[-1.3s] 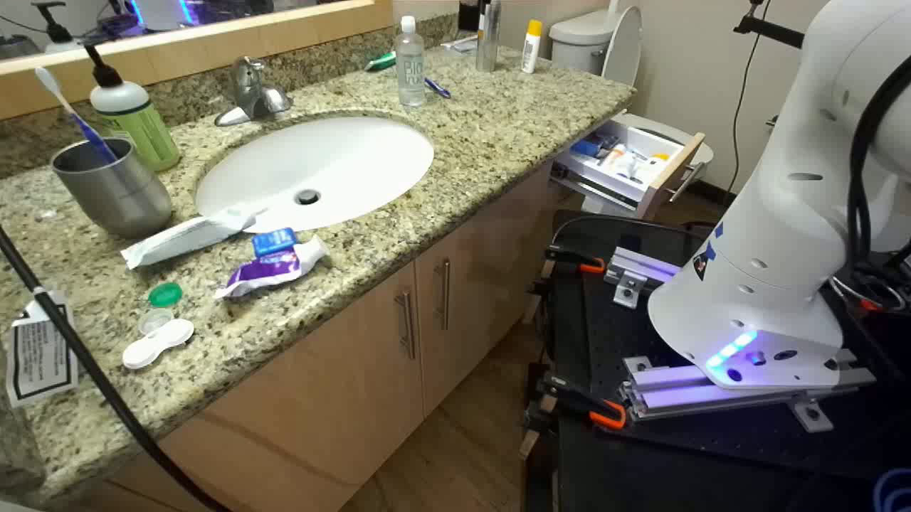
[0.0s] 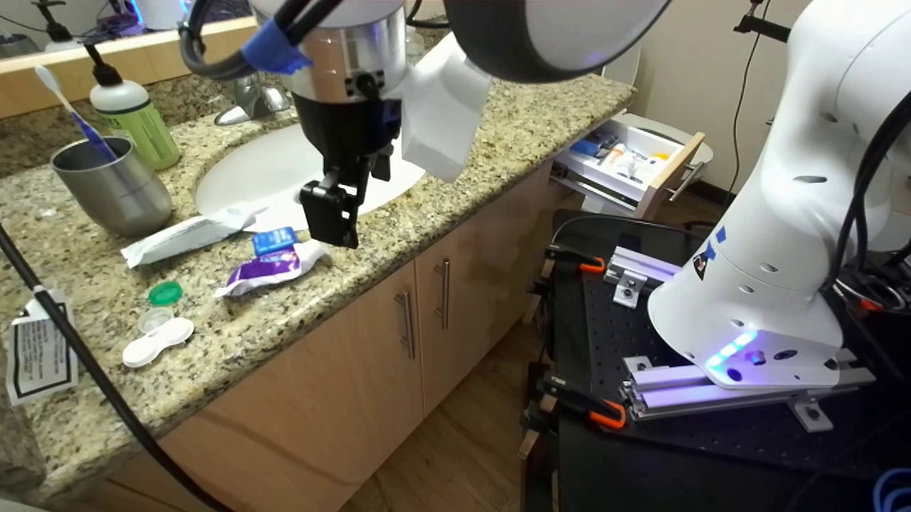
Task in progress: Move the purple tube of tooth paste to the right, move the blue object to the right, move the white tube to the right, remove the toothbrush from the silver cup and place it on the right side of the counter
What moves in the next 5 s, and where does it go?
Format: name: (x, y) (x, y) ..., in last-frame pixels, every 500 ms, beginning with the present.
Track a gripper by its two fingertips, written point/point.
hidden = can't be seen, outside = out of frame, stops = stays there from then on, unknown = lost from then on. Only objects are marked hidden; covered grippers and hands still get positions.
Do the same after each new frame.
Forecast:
purple toothpaste tube: (273, 267) (273, 267) (273, 267) (273, 267) (273, 267) (273, 267) (273, 267) (273, 267) (263, 253) (254, 240) (243, 205)
gripper: (374, 178)/(346, 238) (337, 163)/(308, 230) (276, 198)/(254, 274) (249, 209)/(242, 282) (266, 216)/(267, 283) (245, 184)/(247, 250) (257, 228)/(258, 292) (261, 237)/(261, 299) (242, 251)/(240, 294) (236, 271)/(233, 286) (222, 198)/(213, 209)

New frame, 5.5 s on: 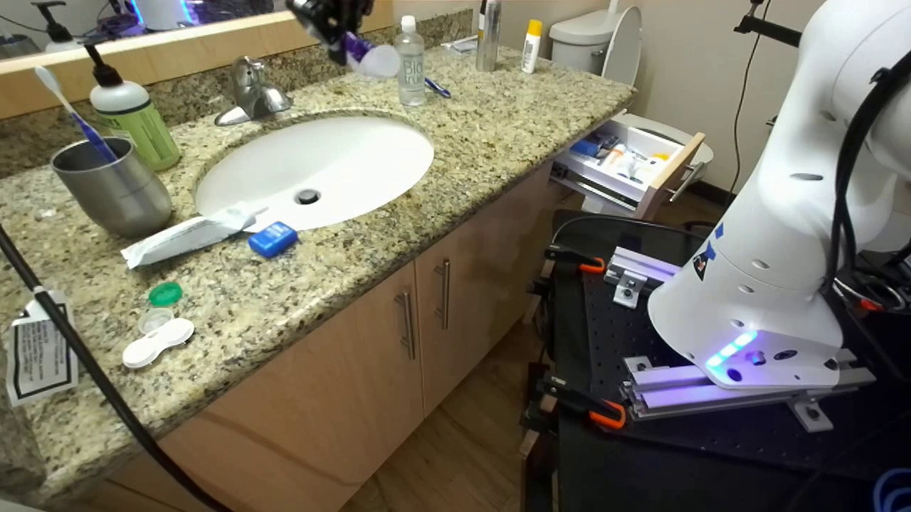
purple toothpaste tube: (359, 51) (516, 31) (565, 54) (535, 77) (531, 81) (534, 97) stops
gripper: (348, 49)/(339, 57) (511, 33)/(502, 38) (560, 65)/(550, 69) (537, 84)/(527, 86) (547, 80)/(538, 80) (550, 87)/(540, 86) (540, 97)/(509, 95) (519, 38)/(472, 36) (500, 32)/(442, 30) (447, 53)/(384, 48) (356, 138)/(270, 144)

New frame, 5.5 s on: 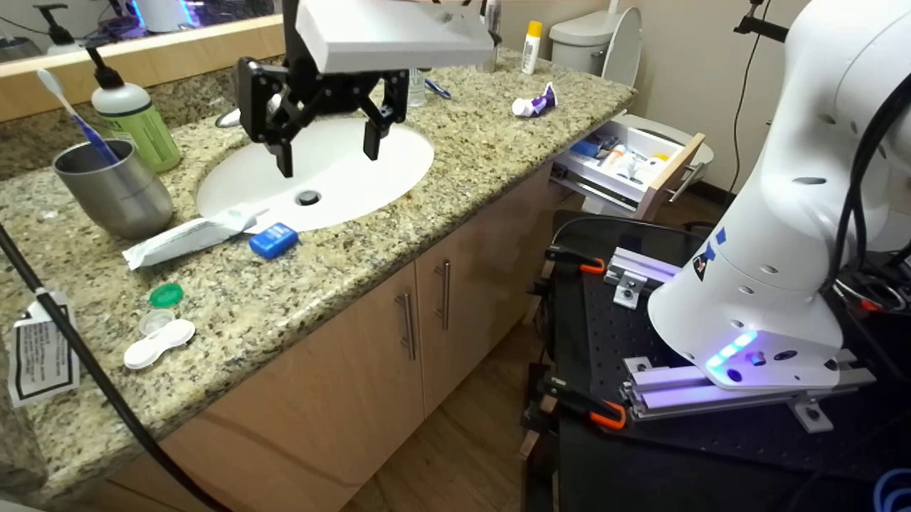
gripper: (363, 151)/(286, 165) (346, 136)/(278, 157) (338, 162)/(280, 190) (315, 185)/(268, 225) (306, 196)/(256, 235) (295, 204)/(244, 242) (302, 205)/(251, 242) (306, 213)/(256, 250) (306, 205)/(256, 241) stops

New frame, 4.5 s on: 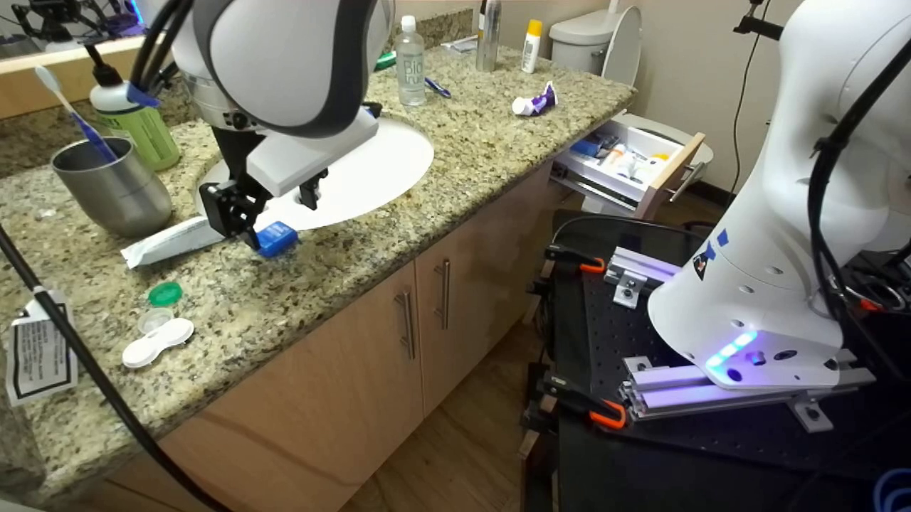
blue dental floss box: (273, 240) (273, 240) (273, 240) (273, 240) (278, 236) (281, 233) (338, 157) (430, 75) (500, 65) (529, 65) (513, 76)
gripper: (305, 206)/(254, 242) (305, 206)/(254, 242) (307, 204)/(257, 239) (304, 211)/(253, 247) (302, 218)/(260, 247) (295, 227)/(265, 248) (345, 151)/(314, 165) (446, 70)/(415, 73) (537, 71)/(511, 67) (541, 68)/(519, 65) (524, 81)/(503, 80)

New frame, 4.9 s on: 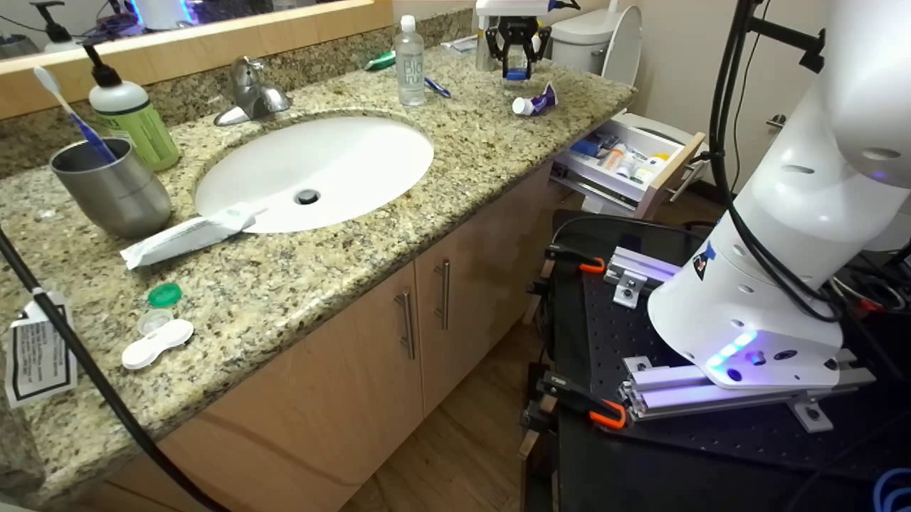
blue dental floss box: (517, 74) (504, 80) (491, 86) stops
gripper: (528, 77)/(507, 76) (501, 90)/(479, 87) (513, 67)/(478, 63) outside outside outside (383, 22)/(331, 38) (363, 37)/(322, 65) (328, 68)/(313, 122) (309, 57)/(301, 117) (222, 51)/(230, 119)

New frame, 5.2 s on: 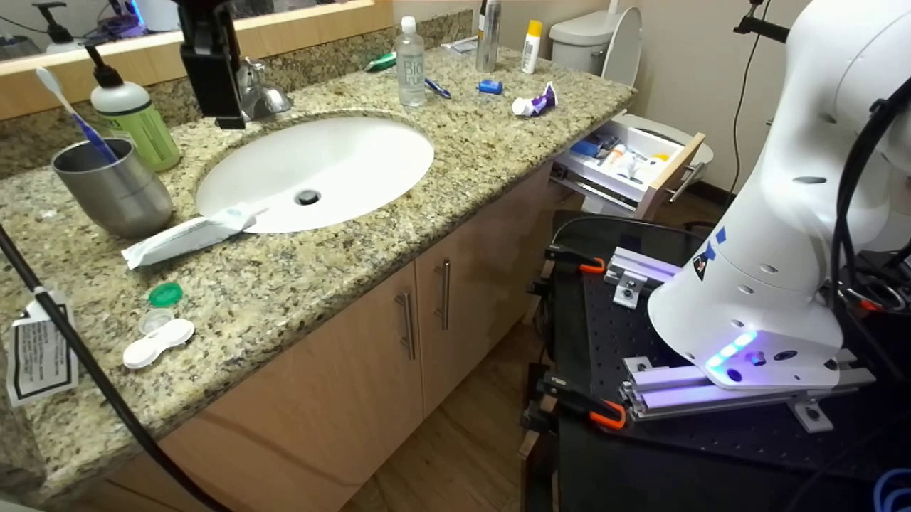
white tube: (189, 236) (189, 236) (189, 236) (189, 236) (189, 236) (189, 236) (189, 237) (219, 194) (259, 136) (333, 106) (413, 82)
gripper: (222, 50)/(230, 119) (200, 76)/(201, 139) (239, 171)/(245, 220) (244, 152)/(262, 202) (192, 183)/(207, 234) (214, 192)/(226, 241) (217, 205)/(224, 241) (229, 207)/(230, 224) (278, 135)/(277, 147) (384, 62)/(381, 71) (465, 60)/(466, 67)

